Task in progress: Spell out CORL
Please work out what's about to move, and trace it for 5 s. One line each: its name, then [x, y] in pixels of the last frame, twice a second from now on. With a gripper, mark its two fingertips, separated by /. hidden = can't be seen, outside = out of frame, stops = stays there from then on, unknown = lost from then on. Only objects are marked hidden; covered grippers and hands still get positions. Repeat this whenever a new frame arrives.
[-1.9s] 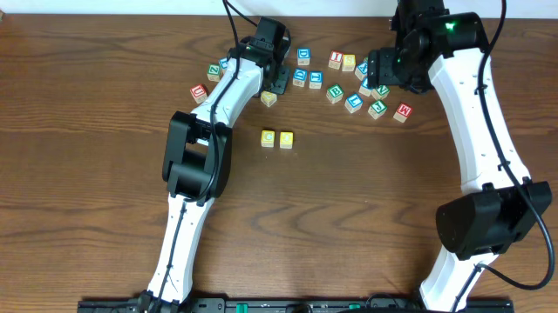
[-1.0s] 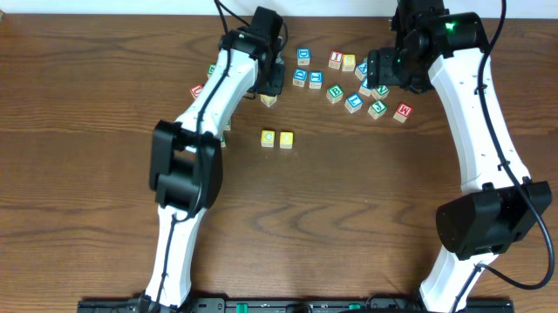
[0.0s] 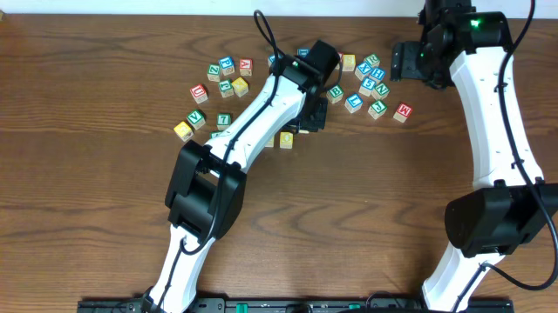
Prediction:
yellow O block: [286, 140] [286, 140] [286, 140] [286, 140] [286, 140] [286, 140] hidden hidden hidden [275, 139] [275, 139]
green R block: [304, 125] [306, 132] hidden hidden hidden hidden hidden [307, 139] stops
robot's left gripper: [297, 122]/[308, 124] [300, 132]/[310, 133] [299, 135]/[309, 135] [298, 135]/[309, 135] [299, 135]/[310, 136] [301, 136]/[312, 137] [288, 135]/[325, 137] [289, 135]/[326, 138] [306, 103]/[345, 117] [314, 102]/[352, 119] [309, 97]/[347, 112]

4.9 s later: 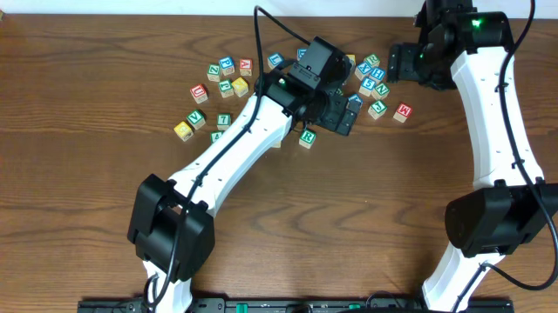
robot's left gripper: [314, 100]/[352, 116] [264, 87]/[304, 90] [177, 75]/[221, 66] [161, 81]/[206, 72] [151, 81]/[198, 72] stops
robot's right gripper: [389, 73]/[428, 78] [371, 65]/[405, 69] [339, 65]/[366, 68] [344, 81]/[369, 89] [347, 80]/[372, 92] [350, 78]/[373, 90] [351, 90]/[372, 101] [348, 97]/[365, 107] [348, 99]/[362, 108] [347, 103]/[357, 106] [347, 112]/[356, 113]

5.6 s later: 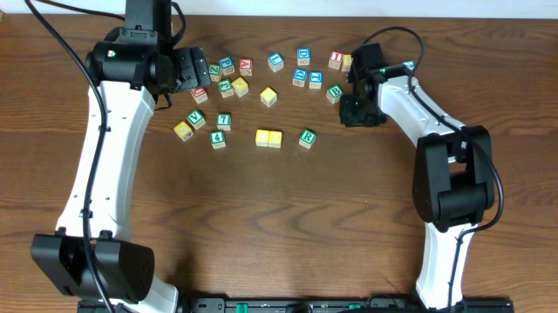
robot's left gripper: [150, 81]/[197, 72] [150, 81]/[197, 72] [150, 81]/[197, 72] [150, 81]/[197, 72] [150, 81]/[197, 72] [150, 81]/[197, 72] [150, 81]/[197, 72] [186, 93]/[189, 92] [218, 123]/[220, 123] [231, 138]/[232, 138] [246, 137]/[247, 137]
robot's right gripper: [347, 121]/[355, 121] [336, 140]/[343, 140] [325, 145]/[334, 144] [316, 139]/[325, 139] [310, 141]/[323, 140] [311, 137]/[330, 136] [324, 133]/[341, 133] [336, 126]/[352, 128] [334, 140]/[342, 141] stops

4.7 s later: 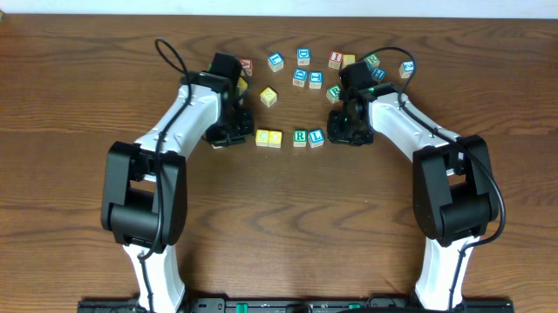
yellow C block: [262, 138] [262, 138] [265, 138] [269, 138] [273, 137] [276, 137] [278, 136] stops
yellow O block: [275, 139] [275, 139] [277, 138] [281, 138] [285, 137] [288, 137] [291, 136] stops
robot's left gripper: [241, 140]/[242, 140] [246, 139]/[248, 139] [252, 141]/[254, 141] [261, 143]/[263, 143] [263, 138]/[264, 138] [268, 138]/[269, 138] [270, 135]/[271, 135] [269, 136]/[272, 136] [263, 135]/[266, 136] [227, 115]/[229, 115] [199, 104]/[201, 104]
robot's right gripper: [332, 139]/[340, 140] [332, 138]/[340, 140] [331, 138]/[339, 140] [326, 141]/[334, 142] [323, 140]/[330, 141] [323, 139]/[330, 140] [326, 138]/[335, 139] [328, 138]/[338, 139] [337, 138]/[347, 139] [334, 116]/[344, 117] [311, 140]/[319, 139]

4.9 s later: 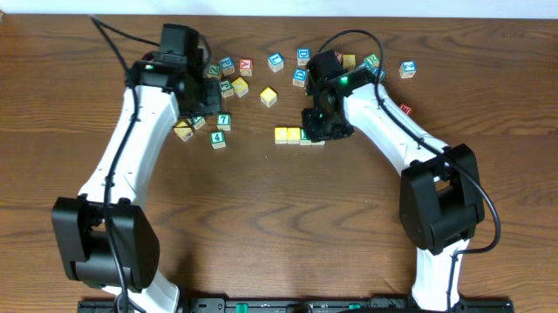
robot's right gripper: [311, 138]/[320, 137] [304, 151]/[309, 150] [306, 152]/[316, 152] [306, 147]/[316, 147] [307, 145]/[316, 144] [306, 147]/[316, 147] [336, 115]/[347, 117] [333, 124]/[343, 125] [330, 123]/[340, 124] [330, 125]/[341, 125] [327, 128]/[338, 128]

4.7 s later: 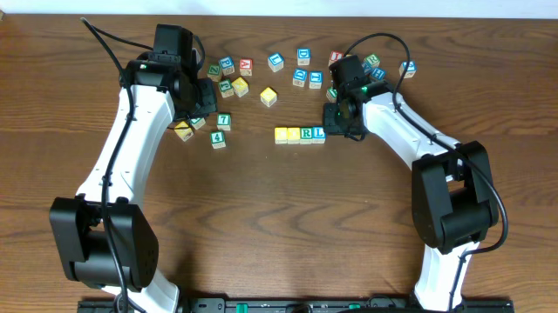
robot's left gripper: [199, 107]/[203, 107] [199, 107]/[203, 107] [199, 107]/[203, 106] [160, 95]/[178, 91] [125, 111]/[172, 100] stops
robot's right gripper: [330, 126]/[341, 126] [326, 128]/[337, 128] [334, 122]/[349, 123] [359, 104]/[385, 107] [375, 110]/[423, 113] [386, 136]/[438, 139] [389, 113]/[442, 111] [402, 140]/[455, 129] [385, 180]/[432, 167] [381, 186]/[426, 173] [381, 186]/[426, 173]

